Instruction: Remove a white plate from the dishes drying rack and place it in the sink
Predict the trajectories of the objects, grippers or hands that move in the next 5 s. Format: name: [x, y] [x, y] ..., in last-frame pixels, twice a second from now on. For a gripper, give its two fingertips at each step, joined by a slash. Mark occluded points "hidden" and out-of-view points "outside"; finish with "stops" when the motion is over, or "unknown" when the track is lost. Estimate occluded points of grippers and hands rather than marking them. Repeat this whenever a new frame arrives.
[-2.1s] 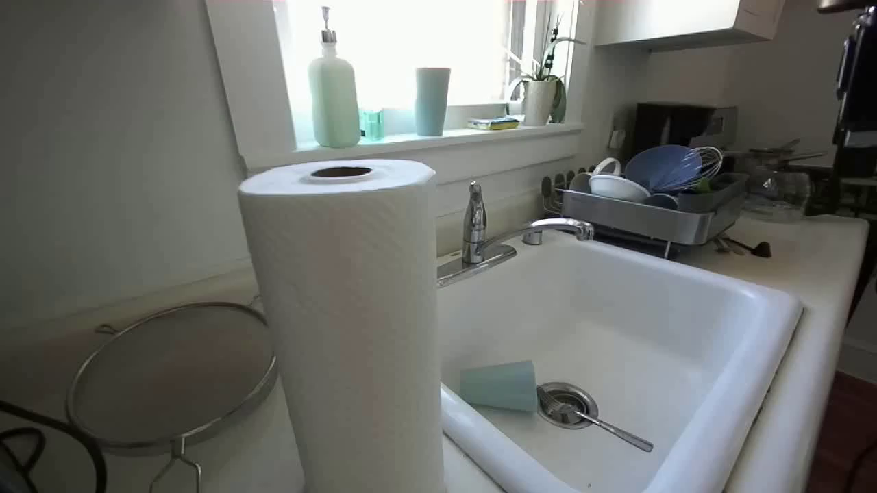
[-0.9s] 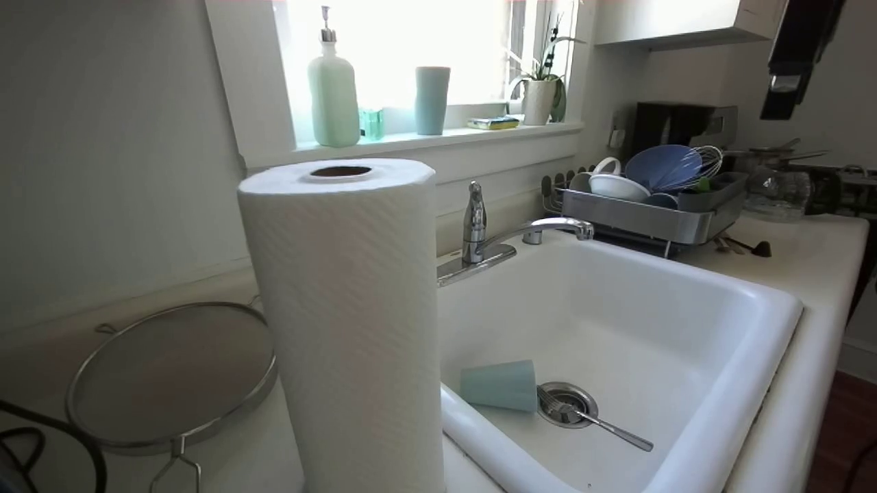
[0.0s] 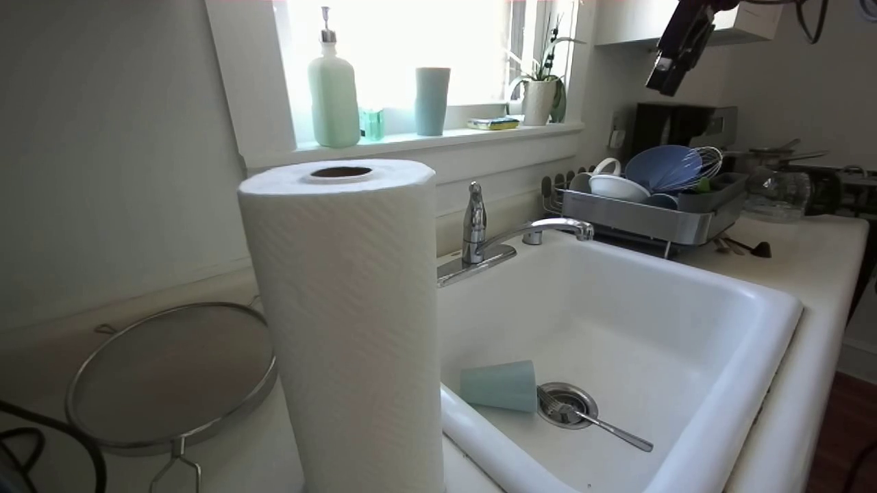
gripper: [667, 96]/[655, 91] [650, 103]/[633, 100] [648, 106]/[629, 102] [630, 137]/[605, 128] [630, 162]/[602, 155] [616, 179]/[596, 174] [608, 180]/[591, 176] [607, 183]/[595, 179] stops

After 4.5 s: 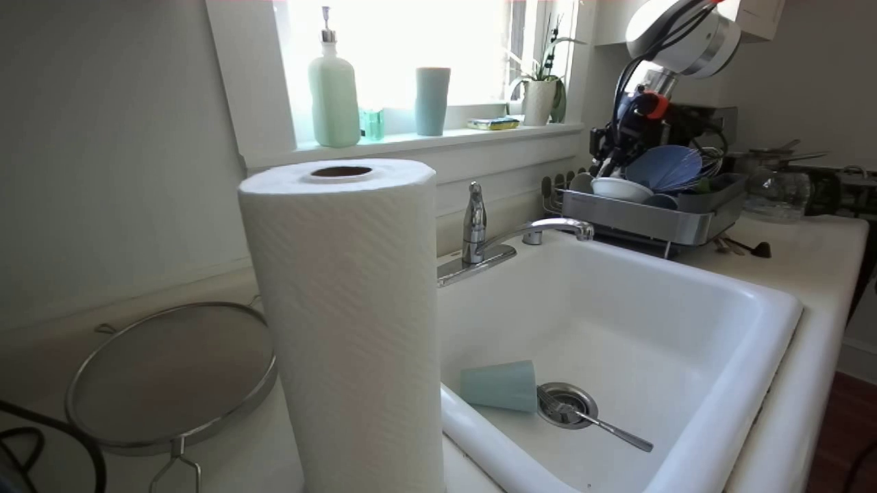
gripper: [604, 181]/[594, 178] [601, 182]/[593, 179] [599, 180]/[596, 179] [599, 176]/[597, 175] [601, 168]/[599, 167] [605, 158]/[603, 157] [610, 158]/[607, 157] [624, 168]/[614, 165] [629, 181]/[616, 179] [624, 189]/[614, 188] [625, 195]/[617, 195]

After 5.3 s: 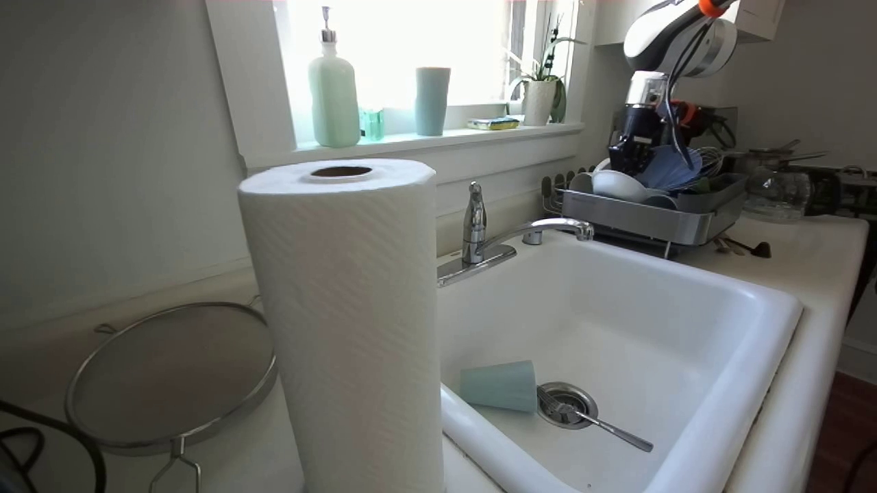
small white plate: [621, 188] [625, 179] [629, 171] [630, 165] [621, 171] [611, 177] [602, 187] [592, 210] [586, 233] [588, 254] [591, 275]
gripper: [624, 192]/[620, 192] [625, 185]/[623, 185] [625, 166]/[623, 166] [626, 147]/[625, 147] [611, 141]/[609, 141] [596, 150]/[595, 150] [599, 176]/[597, 177] [585, 210]/[585, 211] [581, 215]/[580, 216] [574, 238]/[574, 239] [584, 274]/[583, 275]

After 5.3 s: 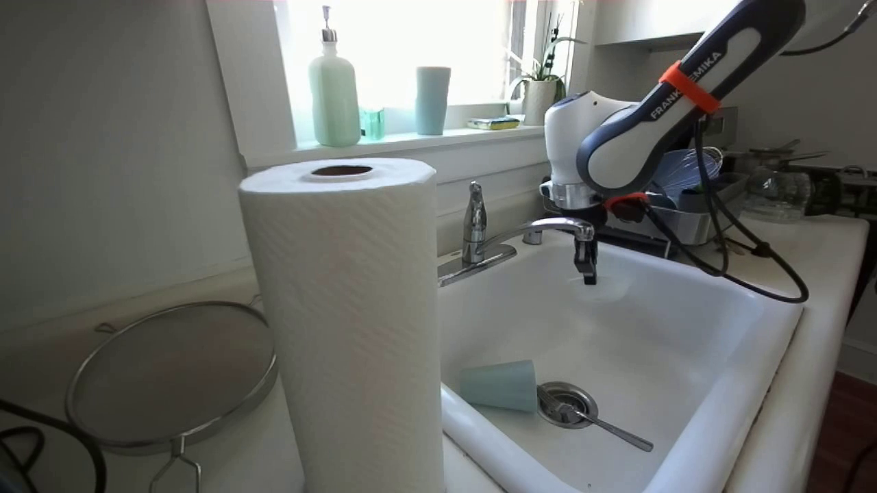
small white plate: [592, 286] [582, 302] [575, 305] [574, 309] [573, 312] [568, 313] [552, 318] [546, 323] [557, 324] [563, 325] [568, 326]
chrome faucet spout: [543, 229] [543, 229] [543, 229] [543, 229] [543, 229] [541, 229] [532, 233] [525, 235] stops
gripper: [591, 282]/[591, 284] [584, 304]/[584, 306] [574, 301]/[574, 302] [574, 304]/[574, 306] [573, 307]/[574, 309] [568, 307]/[569, 308] [553, 313]/[554, 315] [547, 318]/[548, 320] [557, 319]/[557, 321] [568, 322]/[569, 324] [570, 318]/[571, 320]

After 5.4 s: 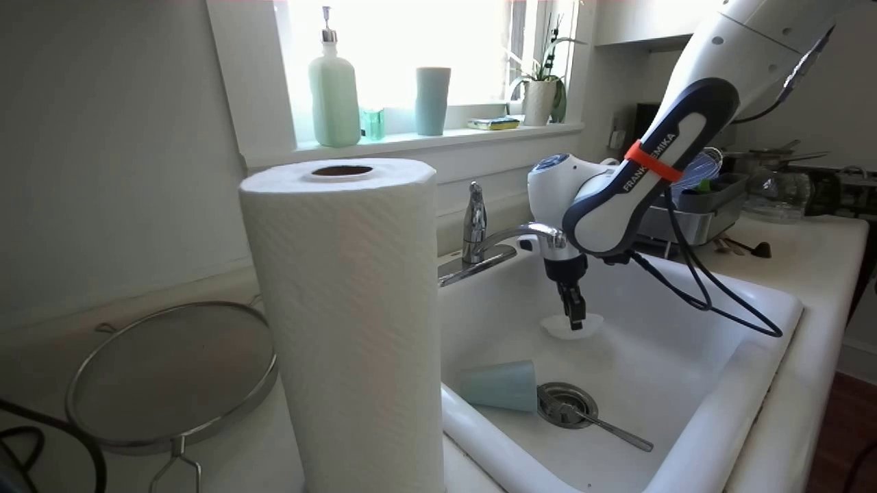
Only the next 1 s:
gripper: [570, 316]/[576, 329] [566, 310]/[577, 333] [560, 301]/[569, 324]

